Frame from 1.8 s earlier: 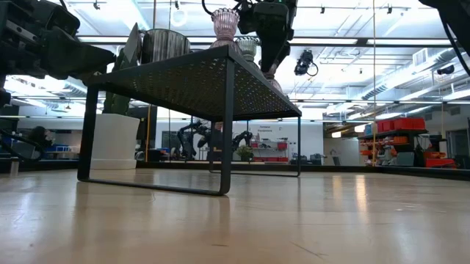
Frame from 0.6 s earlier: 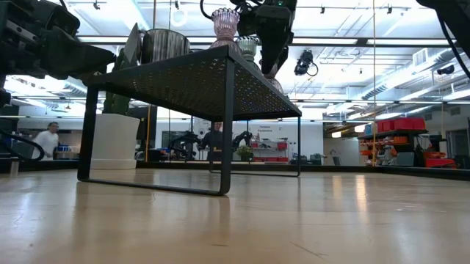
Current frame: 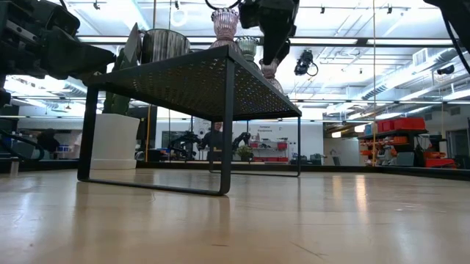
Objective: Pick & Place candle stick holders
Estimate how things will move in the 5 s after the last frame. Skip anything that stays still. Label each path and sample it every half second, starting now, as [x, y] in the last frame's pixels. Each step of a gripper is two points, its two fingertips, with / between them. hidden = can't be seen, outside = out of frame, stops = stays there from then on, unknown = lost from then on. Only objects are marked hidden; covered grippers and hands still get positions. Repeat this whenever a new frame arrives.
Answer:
robot's right gripper: [266, 67]/[268, 77] [274, 47]/[276, 59] [276, 49]/[282, 57] [274, 56]/[278, 60] [280, 79]/[282, 80] [286, 88]/[286, 88] [282, 105]/[282, 105] [276, 101]/[276, 101] [272, 96]/[272, 96] [274, 91]/[274, 91] [279, 62]/[279, 62]

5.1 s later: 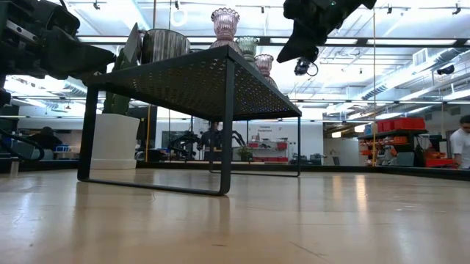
robot's right gripper: [279, 60]/[279, 60] [290, 54]/[290, 54] [322, 58]/[322, 58] [345, 73]/[345, 74] [358, 88]/[357, 89] [366, 90]/[365, 90] [370, 74]/[369, 75] [370, 66]/[369, 66] stops

